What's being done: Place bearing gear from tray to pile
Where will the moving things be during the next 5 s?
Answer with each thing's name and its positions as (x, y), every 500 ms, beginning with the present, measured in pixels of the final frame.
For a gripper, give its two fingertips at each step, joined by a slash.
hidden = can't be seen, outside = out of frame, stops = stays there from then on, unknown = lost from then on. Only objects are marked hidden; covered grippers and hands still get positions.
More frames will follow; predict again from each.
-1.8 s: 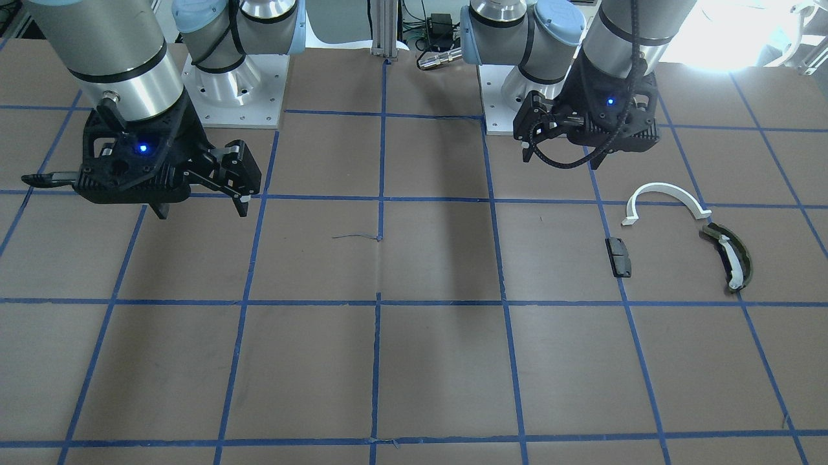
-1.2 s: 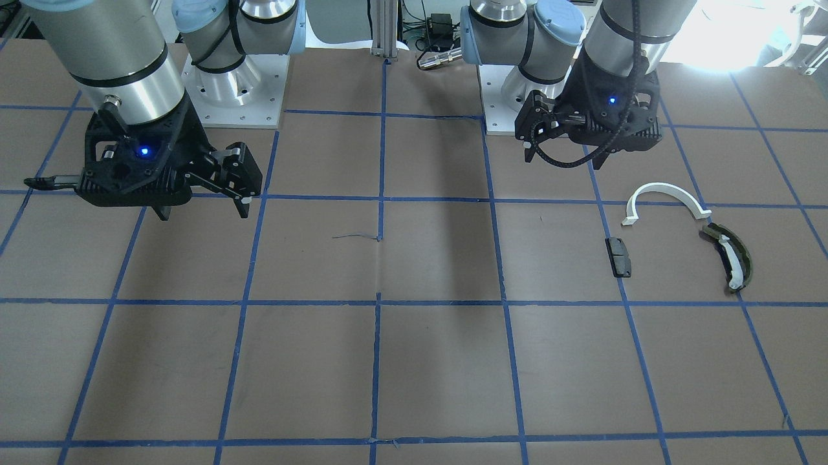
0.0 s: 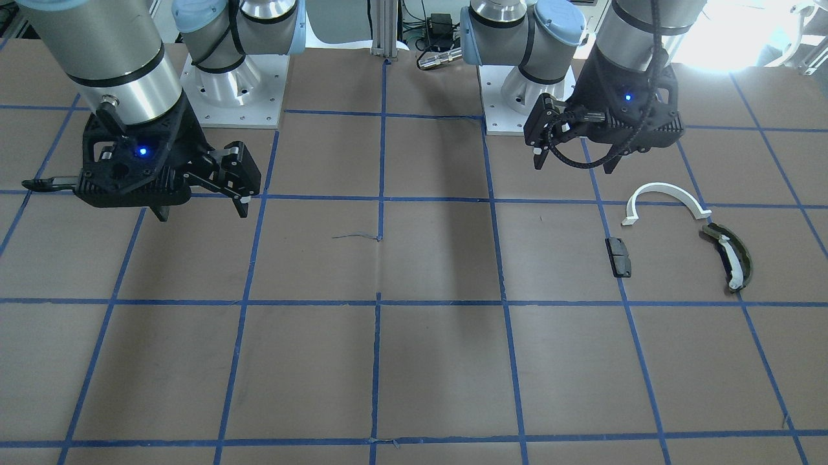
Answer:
robot's right gripper: (240, 214)/(166, 214) (223, 214)/(149, 213) (208, 212)/(131, 216) (88, 205)/(3, 222) outside outside outside outside outside outside outside

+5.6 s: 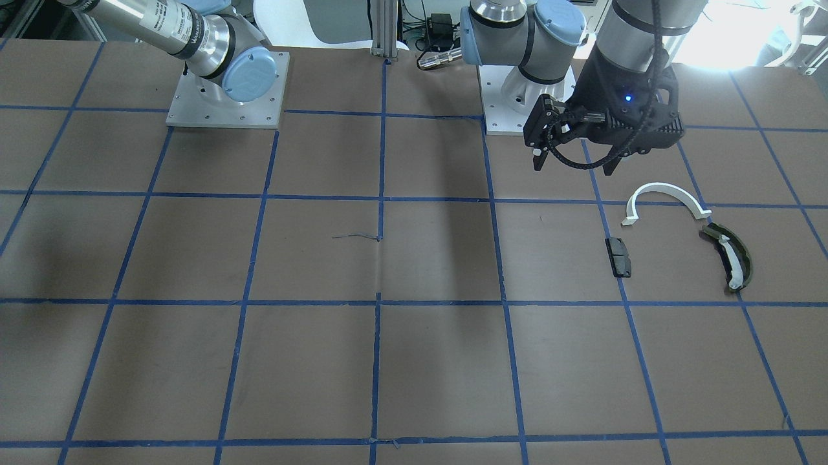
robot's left gripper: (601, 172)/(538, 168) (601, 172)/(538, 168) (601, 172)/(538, 168) (600, 172)/(537, 167) (600, 172)/(537, 167) (599, 172)/(536, 168) (598, 172)/(536, 168) (598, 172)/(536, 168) (588, 183)/(526, 180) (505, 245)/(447, 239) (433, 294)/(382, 289)
robot's right gripper: outside outside outside (49, 319)/(33, 317) (260, 319)/(248, 313) (370, 307)/(360, 300) (388, 301)/(377, 292) (372, 319)/(337, 294) (241, 335)/(193, 312) (67, 313)/(7, 301) outside

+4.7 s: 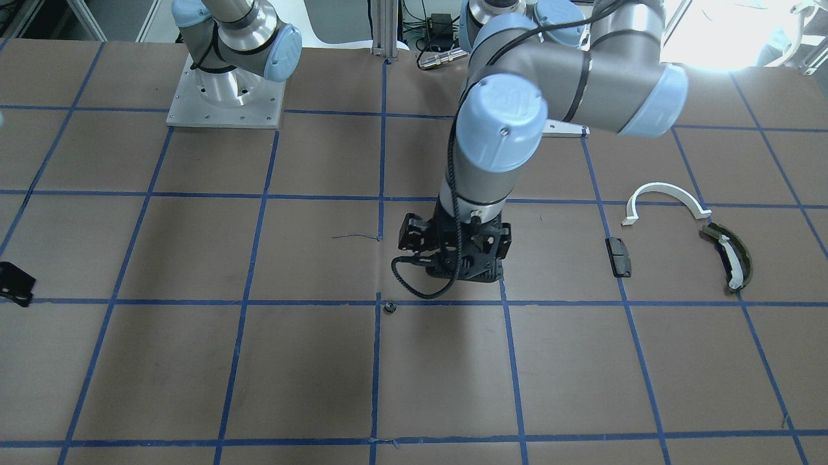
robot's left gripper: (477, 262)/(421, 257) (419, 303)/(369, 299) (401, 301)/(354, 300) (402, 302)/(356, 301) (403, 303)/(359, 302) (397, 305)/(367, 304) (399, 309)/(387, 309) (451, 312)/(439, 312) (586, 296)/(572, 295) (678, 265)/(666, 263) (694, 254)/(682, 252)
robot's right gripper: (22, 298)/outside outside outside outside outside outside outside (7, 242)/outside (184, 292)/(170, 293) (330, 307)/(317, 304) (377, 302)/(359, 298)

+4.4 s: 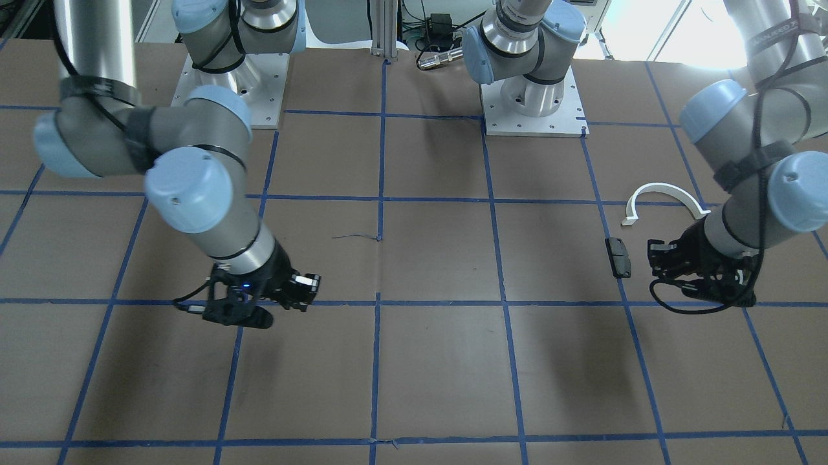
robot's left gripper: (667, 273)/(654, 271) (692, 255)/(682, 252) (709, 259)/(678, 252) (689, 288)/(646, 277) (581, 302)/(536, 300) (486, 308)/(444, 313) (434, 308)/(395, 314) (428, 309)/(390, 314) (426, 310)/(396, 314) (420, 314)/(409, 315) (480, 313)/(468, 314)
robot's right gripper: (300, 306)/(287, 304) (371, 302)/(358, 299) (389, 306)/(347, 296) (365, 304)/(314, 290) (269, 249)/(204, 234) (200, 161)/(128, 149) (209, 169)/(141, 159) stops

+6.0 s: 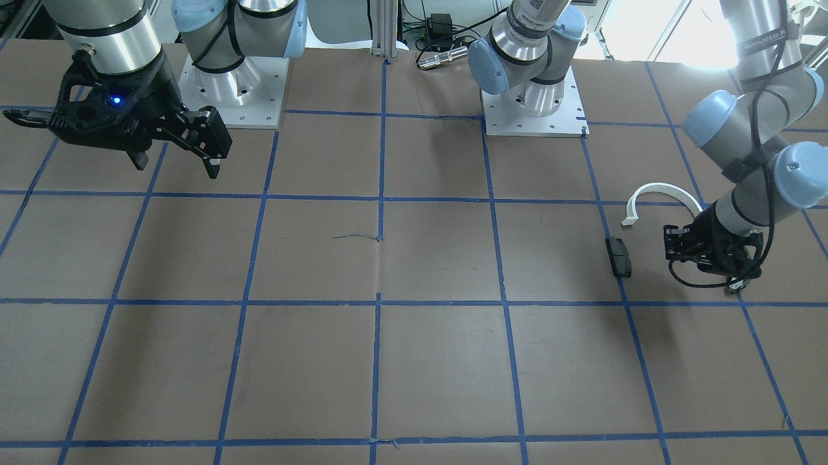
robot's left gripper: (677, 257)/(666, 255) (665, 247)/(655, 246) (672, 246)/(662, 244) (674, 250)/(663, 249) (690, 252)/(662, 247) (709, 258)/(659, 247) (668, 238)/(611, 228) (625, 183)/(560, 181) (603, 162)/(538, 161) (599, 168)/(535, 166) (599, 168)/(535, 165)
robot's right gripper: (212, 173)/(145, 162) (213, 173)/(146, 163) (213, 173)/(146, 162) (213, 173)/(146, 162) (213, 173)/(147, 162) (216, 173)/(150, 163) (215, 169)/(147, 161) (235, 170)/(167, 172) stops

